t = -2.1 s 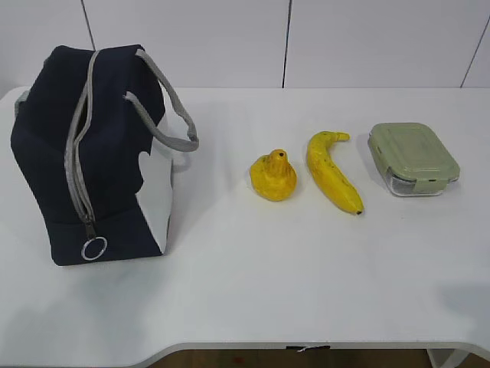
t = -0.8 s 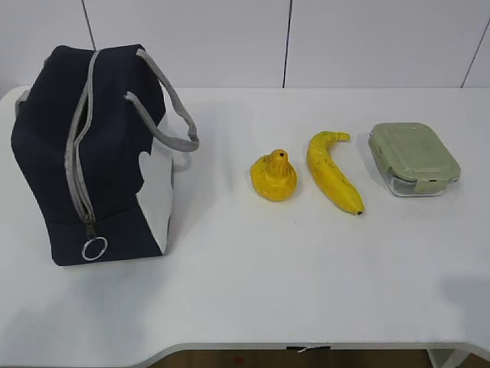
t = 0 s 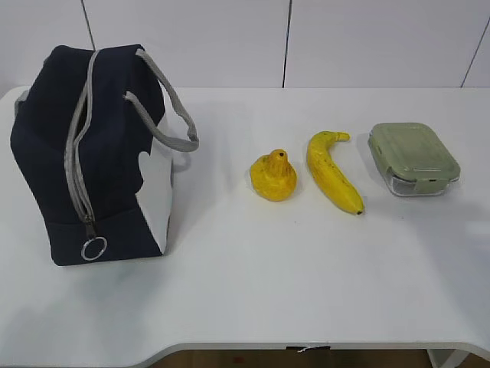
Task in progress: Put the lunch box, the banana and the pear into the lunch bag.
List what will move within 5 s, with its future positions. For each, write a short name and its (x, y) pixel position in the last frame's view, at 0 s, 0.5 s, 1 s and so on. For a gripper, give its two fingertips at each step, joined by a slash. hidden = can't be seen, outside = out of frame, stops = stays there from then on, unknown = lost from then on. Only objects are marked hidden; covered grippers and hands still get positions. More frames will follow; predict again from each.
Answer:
robot's right gripper: outside outside (454, 47)/(484, 50) (426, 58)/(445, 67) (449, 91)/(464, 102) (449, 109)/(469, 121) (453, 115)/(474, 127) (458, 113)/(481, 125) (459, 116)/(482, 129) (457, 125)/(479, 138) (447, 135)/(467, 145)

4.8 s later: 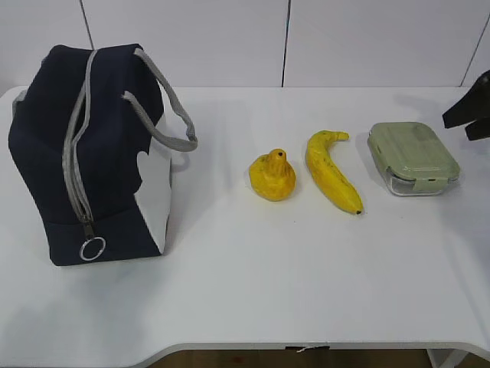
robot's right gripper: (454, 124)/(475, 135) (449, 133)/(467, 144) (446, 137)/(463, 148) (444, 140)/(460, 151) (441, 134)/(456, 146) (441, 133)/(456, 145) (441, 132)/(456, 145) (440, 132)/(457, 147) (440, 132)/(457, 147) (440, 131)/(457, 147) (432, 137)/(449, 152)

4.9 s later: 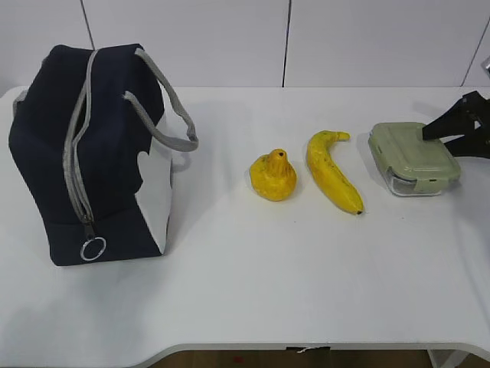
green-lidded lunch box: (413, 159) (412, 158) (412, 158) (410, 158) (410, 157) (410, 157) (408, 156) (409, 153) (414, 138) (419, 119) (427, 98)
robot's right gripper: (433, 137)/(449, 152) (428, 143)/(444, 159) (429, 143)/(442, 157) (429, 142)/(441, 154) (429, 142)/(441, 154) (429, 142)/(441, 154) (429, 140)/(440, 153) (430, 136)/(441, 149) (433, 124)/(444, 138) (441, 102)/(452, 116) (449, 80)/(460, 95)

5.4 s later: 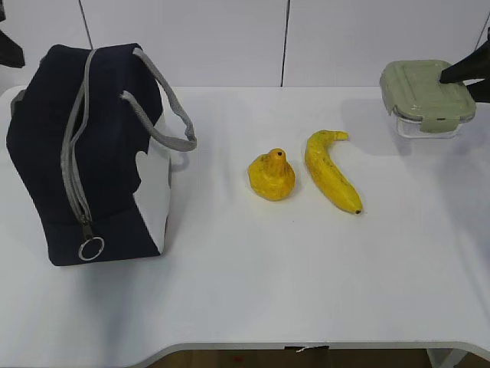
navy lunch bag: (95, 155) (95, 155) (95, 152) (85, 127) (102, 133) (116, 136) (118, 135) (119, 134) (119, 127) (116, 120) (132, 121)
green-lidded lunch box: (427, 98) (428, 97) (424, 94) (400, 76) (329, 61) (259, 25) (230, 62) (200, 100) (153, 115) (129, 121) (140, 132)
robot's left gripper: outside/(16, 56) (41, 90)/(65, 79) (64, 93)/(65, 93) (63, 54)/(63, 54) (85, 60)/(85, 60) (98, 63)/(98, 63) (110, 61)/(110, 61) (130, 54)/(130, 54) (134, 45)/(134, 45) (136, 40)/(136, 40) (139, 36)/(139, 35)
robot's right gripper: (449, 79)/(461, 95) (450, 77)/(461, 93) (447, 75)/(458, 91) (423, 56)/(434, 74) (350, 39)/(361, 60) outside/(296, 21) (220, 33)/(240, 55) (220, 71)/(241, 88) (161, 79)/(185, 93) (132, 87)/(156, 99) (128, 79)/(154, 93)

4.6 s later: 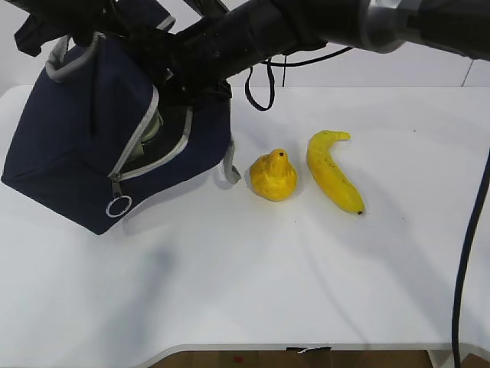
navy lunch bag: (115, 119) (138, 122) (161, 126) (155, 130) (139, 134) (132, 136) (132, 136) (133, 136) stops
green-lidded lunch box: (126, 120) (146, 136) (165, 152) hidden hidden hidden hidden hidden hidden hidden hidden
robot's left gripper: (136, 39)/(136, 39) (140, 35)/(140, 35) (137, 41)/(137, 41) (109, 48)/(109, 48) (97, 61)/(97, 61) (97, 62)/(97, 62) (97, 62)/(98, 62) (98, 61)/(98, 60) (100, 56)/(100, 56) stops
robot's right gripper: (131, 81)/(154, 94) (127, 78)/(152, 92) (126, 87)/(151, 101) (172, 74)/(198, 77) (246, 56)/(273, 51) (294, 105)/(321, 95) (343, 117)/(372, 105) (351, 146)/(379, 139) (328, 159)/(353, 153) (317, 165)/(340, 158) (313, 166)/(336, 160)

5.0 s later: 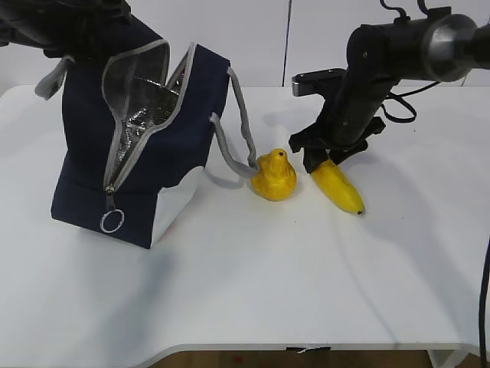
navy lunch bag: (136, 135) (136, 136) (136, 137) (144, 136) (149, 136) stops
yellow banana: (332, 173) (336, 150) (340, 123) (289, 67) (216, 62) (183, 81) (168, 103) (150, 161) stops
robot's left gripper: (100, 55)/(100, 55) (100, 55)/(101, 55) (108, 59)/(108, 59) (120, 49)/(120, 49) (123, 47)/(123, 46) (125, 46)/(125, 46) (126, 47)/(126, 47) (126, 47)/(126, 47) (124, 48)/(124, 48) stops
robot's right gripper: (313, 166)/(337, 160) (317, 171)/(333, 167) (323, 122)/(341, 118) (284, 55)/(302, 56) (187, 37)/(205, 42) (168, 87)/(185, 90) (152, 83)/(173, 90) (138, 66)/(172, 77) (199, 26)/(236, 28) (242, 45)/(281, 40) (276, 122)/(310, 112)

